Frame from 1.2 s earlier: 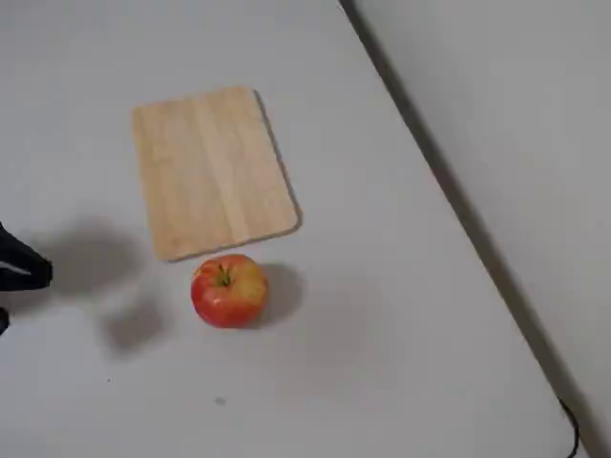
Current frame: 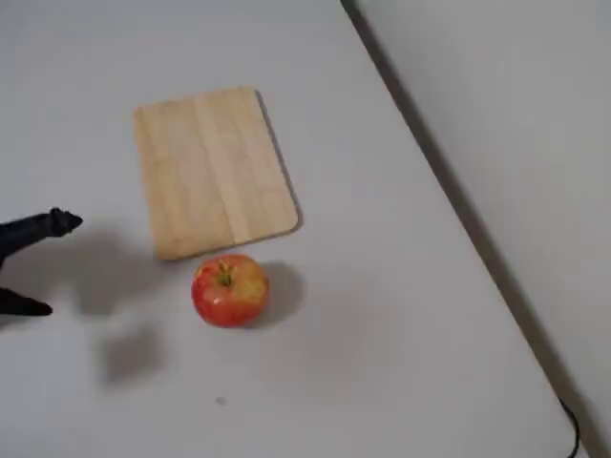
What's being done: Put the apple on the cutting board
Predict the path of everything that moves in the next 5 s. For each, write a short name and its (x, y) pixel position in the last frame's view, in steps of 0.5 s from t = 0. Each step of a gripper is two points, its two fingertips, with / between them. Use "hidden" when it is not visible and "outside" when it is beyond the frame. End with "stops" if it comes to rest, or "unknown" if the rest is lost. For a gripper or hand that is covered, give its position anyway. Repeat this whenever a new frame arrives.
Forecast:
red and yellow apple: (230, 291) (230, 291) (235, 291) (240, 281) (240, 236) (213, 185) (179, 133) (181, 132) (193, 145) stops
black robot gripper: (82, 221)/(52, 310) (188, 189)/(117, 284) (250, 228)/(175, 297) (291, 264)/(220, 308) (290, 215)/(221, 268) (259, 160)/(196, 218) (219, 105)/(165, 165) (218, 106)/(167, 163) (227, 122)/(178, 173) (223, 80)/(167, 167) (193, 92)/(143, 186)

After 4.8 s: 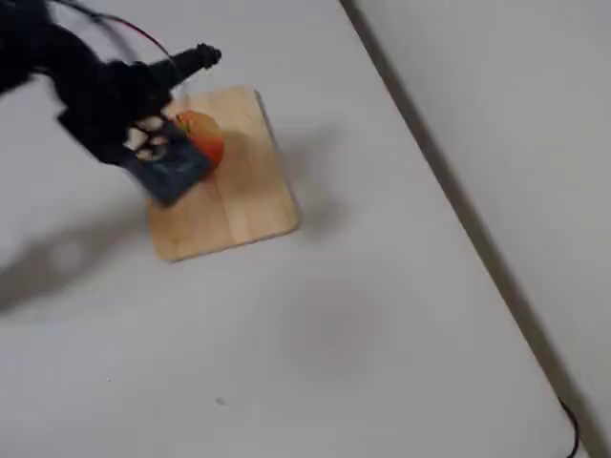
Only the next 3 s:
black robot gripper: (221, 54)/(160, 164) (152, 149)/(116, 218) (84, 243)/(71, 272) (57, 284)/(54, 297) stops

